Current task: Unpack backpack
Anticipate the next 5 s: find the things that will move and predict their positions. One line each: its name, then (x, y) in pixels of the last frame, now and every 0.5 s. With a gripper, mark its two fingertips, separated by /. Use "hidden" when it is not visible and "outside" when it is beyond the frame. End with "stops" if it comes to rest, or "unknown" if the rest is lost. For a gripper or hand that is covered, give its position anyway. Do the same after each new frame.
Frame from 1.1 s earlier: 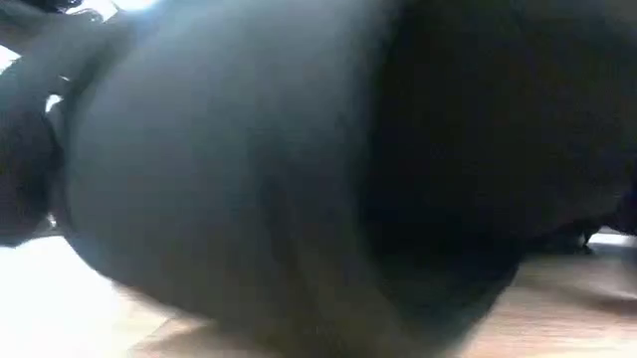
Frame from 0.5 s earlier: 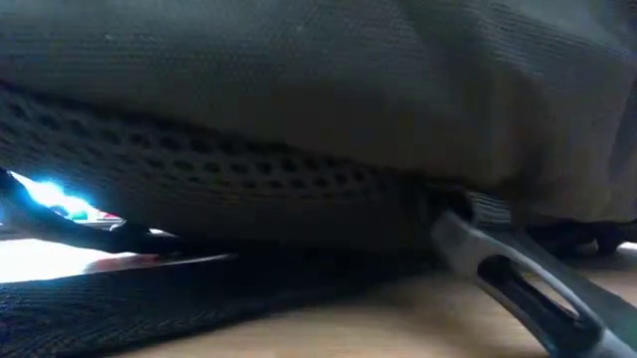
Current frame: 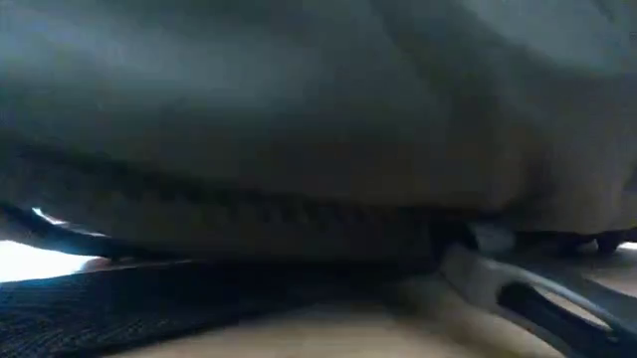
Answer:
black backpack: (353, 134) (361, 142) (373, 139) (438, 175) stops
left gripper: outside outside (184, 65)/(177, 58) (236, 49)/(232, 44) (165, 1)/(160, 0) (158, 46)/(154, 41) (155, 77)/(152, 71) stops
right gripper: outside outside outside (251, 93)/(257, 95) outside (445, 27)/(449, 20) (469, 57)/(473, 50) stops

